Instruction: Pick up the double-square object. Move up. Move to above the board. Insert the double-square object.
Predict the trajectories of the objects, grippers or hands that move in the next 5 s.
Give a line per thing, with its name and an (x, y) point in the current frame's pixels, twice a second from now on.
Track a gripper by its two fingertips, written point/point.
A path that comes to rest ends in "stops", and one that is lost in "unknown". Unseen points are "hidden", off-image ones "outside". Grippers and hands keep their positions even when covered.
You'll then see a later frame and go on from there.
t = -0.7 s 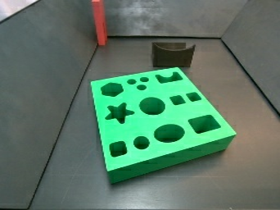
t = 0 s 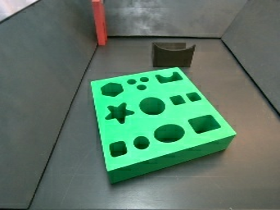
red double-square peg: (100, 22) (100, 22) (100, 22) (99, 22) (99, 22) (98, 21) (99, 19) (98, 11) (109, 4) stops
gripper: (132, 6)/(106, 4) outside (105, 1)/outside (104, 11)/(82, 10) (100, 10)/(90, 9) (102, 9)/(91, 9) (103, 6)/(93, 6) outside outside outside outside

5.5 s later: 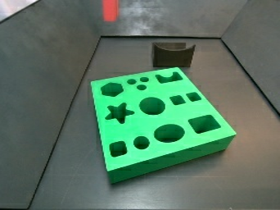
red double-square peg: (110, 4) (120, 7) (128, 8) (140, 10) (154, 11) (161, 13) (174, 16) (192, 21) (208, 37) (213, 50) (209, 58)
gripper: outside outside outside outside outside outside outside outside (220, 28)/(207, 19) (224, 48)/(213, 38) (224, 53)/(213, 44)

